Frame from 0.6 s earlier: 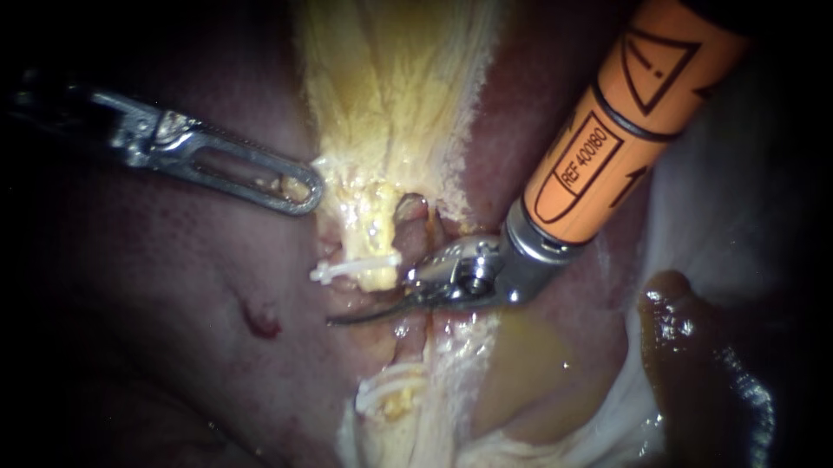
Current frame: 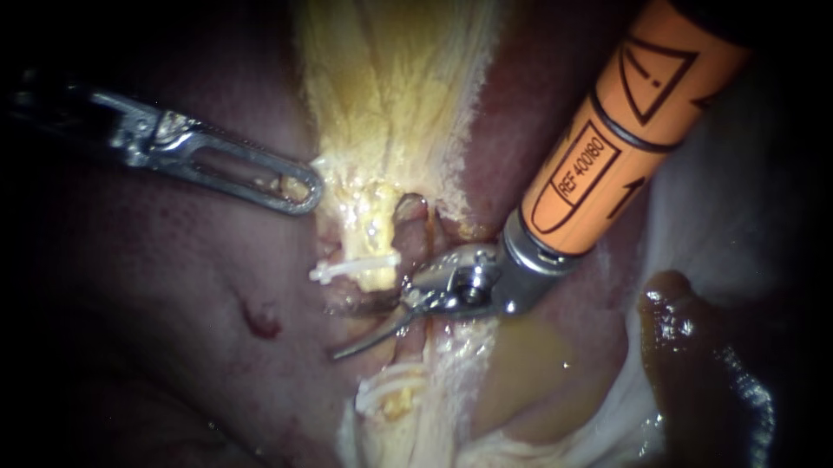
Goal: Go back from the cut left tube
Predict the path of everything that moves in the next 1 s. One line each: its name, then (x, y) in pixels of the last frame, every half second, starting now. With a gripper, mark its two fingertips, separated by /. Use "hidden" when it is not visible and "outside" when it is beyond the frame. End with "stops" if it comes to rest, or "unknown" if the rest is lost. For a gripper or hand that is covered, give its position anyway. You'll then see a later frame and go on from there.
right gripper (curved scissors): (327, 311)/(331, 358) (384, 326)/(400, 383) (500, 256)/(515, 329)

